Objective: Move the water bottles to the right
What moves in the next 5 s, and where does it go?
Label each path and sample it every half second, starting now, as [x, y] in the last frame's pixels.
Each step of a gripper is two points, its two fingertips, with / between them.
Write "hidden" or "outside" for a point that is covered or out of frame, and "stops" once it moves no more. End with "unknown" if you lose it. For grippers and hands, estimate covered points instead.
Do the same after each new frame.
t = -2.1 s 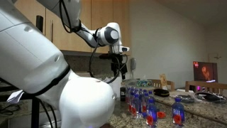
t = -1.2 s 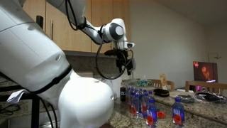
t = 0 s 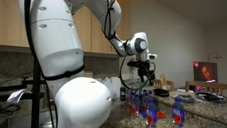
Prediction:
gripper: [151, 85]/[143, 82] [150, 93]/[142, 90] [151, 98]/[142, 95] [150, 100]/[142, 97] [152, 101]/[145, 98] [151, 101]/[148, 100] [150, 101]/[149, 101] [152, 102]/[148, 100] [155, 99]/[146, 96] [155, 97]/[145, 95] [152, 102]/[146, 100]

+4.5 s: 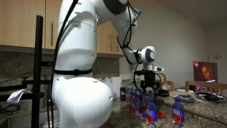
Fiji water bottle with blue cap: [152, 113] [152, 113] [152, 113] [152, 113] [152, 113] [152, 113] [151, 112] [150, 110] [151, 98] [161, 93] [172, 89]
gripper: [155, 97]/[145, 95] [153, 102]/[146, 100] [149, 103]/[149, 102] [151, 102]/[147, 101] [153, 101]/[145, 98] [154, 102]/[147, 99] [152, 102]/[149, 101] [151, 100]/[148, 99] [152, 86]/[148, 85] [171, 72]/[166, 71] [177, 70]/[171, 70]

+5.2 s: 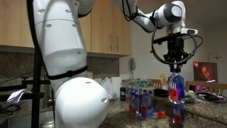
Fiji water bottle with blue cap: [176, 87] [185, 92] [189, 102] [190, 106] [190, 108] [190, 109] [190, 111] [191, 113] [191, 115] [192, 116] [194, 119]
gripper: [178, 72]/[173, 72] [187, 79]/[181, 78] [190, 89]/[185, 88] [191, 92]/[186, 91] [189, 94]/[183, 93] [190, 95]/[185, 94] [191, 98]/[186, 97] [193, 101]/[187, 100] [192, 102]/[187, 101] [193, 102]/[187, 101] [197, 97]/[184, 95]

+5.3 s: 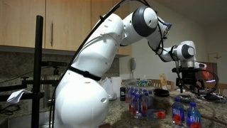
gripper: [199, 96]/[183, 93] [191, 88]/[176, 85] [163, 87]/[153, 84] [141, 92]/[136, 88] [137, 91]/[134, 89] [134, 96]/[131, 94] [134, 98]/[132, 97] [134, 98]/[133, 98] [136, 97]/[133, 95] [137, 97]/[134, 95] [137, 97]/[135, 96]

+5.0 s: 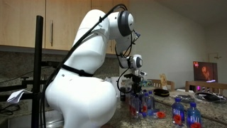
Fiji water bottle with blue cap: [136, 106] [135, 104] [139, 94] [157, 82] [181, 79] [202, 86] [211, 93] [214, 102] [214, 108] [213, 113] [211, 118]
gripper: [137, 97]/[135, 96] [136, 96]/[134, 95] [138, 84]/[136, 83] [157, 70]/[153, 71] [183, 66]/[178, 66] [204, 71]/[197, 71] [215, 78]/[208, 78] [216, 87]/[208, 86] [216, 93]/[209, 92] [216, 99]/[209, 98] [213, 105]/[206, 103]

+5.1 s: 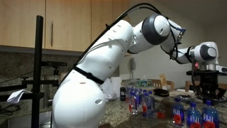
Fiji water bottle with blue cap: [210, 119] [212, 121] [211, 123] [210, 122] [209, 121] [209, 121] [206, 119] [205, 119] [206, 121] [211, 126] [210, 126]
gripper: [213, 105]/[206, 104] [215, 107]/[208, 105] [213, 109]/[206, 107] [213, 108]/[206, 107] [211, 108]/[204, 106] [212, 107]/[205, 106] [209, 106]/[202, 105] [207, 106]/[201, 105] [208, 107]/[201, 106] [213, 103]/[200, 101] [214, 93]/[196, 91]

